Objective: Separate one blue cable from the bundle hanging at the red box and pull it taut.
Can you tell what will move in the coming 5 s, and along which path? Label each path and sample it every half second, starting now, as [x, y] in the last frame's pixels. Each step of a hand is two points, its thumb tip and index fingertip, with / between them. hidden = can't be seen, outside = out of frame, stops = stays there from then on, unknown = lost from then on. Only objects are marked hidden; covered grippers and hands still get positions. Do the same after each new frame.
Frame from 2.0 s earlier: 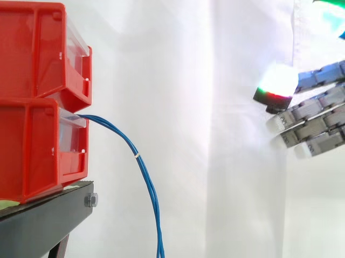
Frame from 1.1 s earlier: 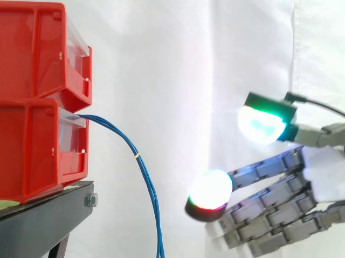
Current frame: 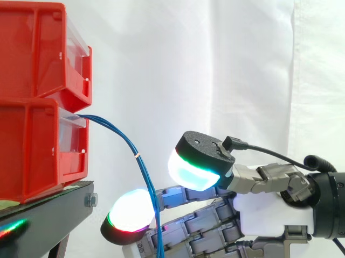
five-fingered robot hand: [180, 174]/[126, 202] [170, 175]/[119, 204] [169, 170]/[122, 200] [168, 151]/[123, 178] [167, 165]/[123, 190] [165, 174]/[120, 196] [162, 168]/[116, 191] [159, 163]/[115, 187] [159, 156]/[117, 181] [153, 148]/[114, 169] [147, 150]/[111, 167]

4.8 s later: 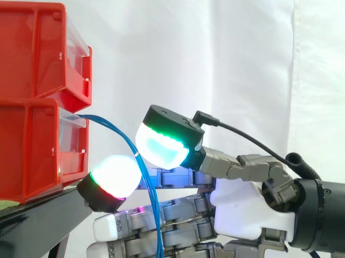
blue cable with yellow marker: [145, 170] [145, 170] [150, 167] [152, 167] [153, 166] [156, 164] [157, 163] [154, 165] [150, 167] [147, 169] [146, 169]
plain blue cable: [144, 171] [144, 171] [149, 168] [151, 168] [153, 167] [155, 165] [157, 164] [153, 166] [149, 169] [146, 170] [145, 170]
plain blue cable: [143, 172] [143, 172] [148, 169] [151, 168] [152, 168] [155, 166] [156, 164] [152, 167] [148, 169] [144, 172] [141, 172]
five-fingered robot hand: [147, 151]/[112, 167] [148, 147]/[111, 169] [151, 150]/[119, 163] [154, 145]/[123, 164] [153, 154]/[128, 166] [155, 149]/[133, 166] [158, 143]/[137, 168] [158, 149]/[132, 177] [158, 156]/[128, 185] [156, 162]/[122, 194] [151, 166]/[110, 204]

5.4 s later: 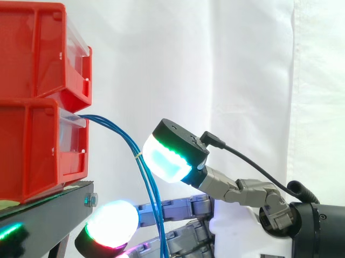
blue cable with yellow marker: [147, 168] [150, 166] [153, 164] [156, 161] [164, 157] [174, 152] [186, 145] [195, 138] [193, 137] [194, 135] [195, 134]
plain blue cable: [146, 169] [149, 167] [152, 165] [155, 162] [163, 158] [173, 153] [185, 145] [194, 138] [192, 137] [192, 135] [193, 134]
plain blue cable: [142, 171] [146, 169] [147, 167] [153, 164] [161, 159] [171, 152] [182, 143] [190, 135] [189, 135] [190, 134] [190, 132]
five-fingered robot hand: [152, 165]/[107, 212] [167, 154]/[126, 202] [169, 147]/[129, 191] [171, 128]/[132, 168] [171, 134]/[140, 159] [174, 136]/[152, 154] [182, 124]/[165, 145] [184, 123]/[173, 137] [186, 114]/[171, 137] [188, 122]/[171, 135] [190, 120]/[173, 135]

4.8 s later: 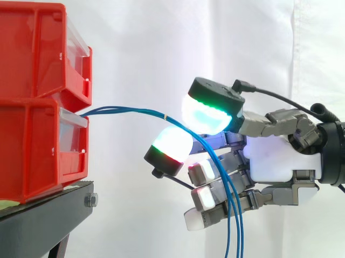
blue cable with yellow marker: [194, 135] [196, 133] [195, 133] [195, 133] [196, 134] [195, 134] [195, 135] [195, 137] [194, 138] [197, 141] [204, 144]
plain blue cable: [192, 135] [195, 133] [194, 133] [194, 134] [194, 134] [194, 134] [193, 135] [185, 140] [167, 151] [156, 158] [155, 158]
plain blue cable: [190, 133] [191, 131] [190, 131] [191, 131] [191, 132] [192, 133] [193, 135] [185, 142] [167, 154] [155, 161] [154, 161]
five-fingered robot hand: [192, 121]/[171, 135] [185, 119]/[176, 134] [189, 123]/[176, 135] [188, 122]/[177, 136] [187, 122]/[179, 136] [189, 122]/[181, 137] [196, 125]/[187, 134] [203, 127]/[190, 129] [197, 127]/[187, 132] [190, 129]/[180, 140] [183, 129]/[171, 151]

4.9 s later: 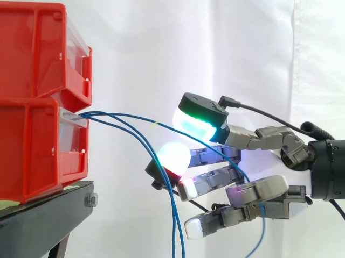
blue cable with yellow marker: [204, 144] [205, 145] [213, 142] [223, 136] [221, 135] [225, 138] [228, 140] [217, 142] [211, 140] [213, 140] [213, 143]
plain blue cable: [155, 158] [155, 158] [154, 157] [152, 156] [151, 157] [150, 159] [151, 160] [149, 162] stops
plain blue cable: [154, 161] [153, 161] [153, 160] [151, 160] [150, 161] [150, 162] [151, 162] [148, 164] stops
five-fingered robot hand: [183, 131]/[172, 150] [182, 122]/[167, 152] [184, 114]/[165, 152] [188, 109]/[168, 148] [193, 98]/[174, 136] [196, 99]/[178, 131] [194, 112]/[180, 131] [188, 121]/[176, 135] [186, 121]/[173, 137] [187, 119]/[173, 138] [189, 119]/[175, 142]

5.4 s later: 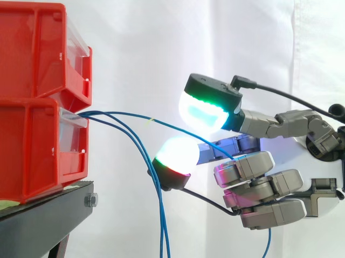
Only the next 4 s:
blue cable with yellow marker: [214, 146] [220, 133] [227, 121] [226, 119] [225, 120] [225, 123] [224, 125] [223, 128] [222, 130]
plain blue cable: [149, 162] [152, 159] [154, 156] [154, 156] [154, 157] [154, 157] stops
five-fingered robot hand: [190, 119]/[177, 145] [197, 112]/[186, 132] [203, 105]/[195, 120] [207, 98]/[197, 119] [205, 102]/[198, 121] [205, 110]/[198, 122] [203, 112]/[196, 125] [201, 115]/[194, 128] [199, 117]/[193, 131]

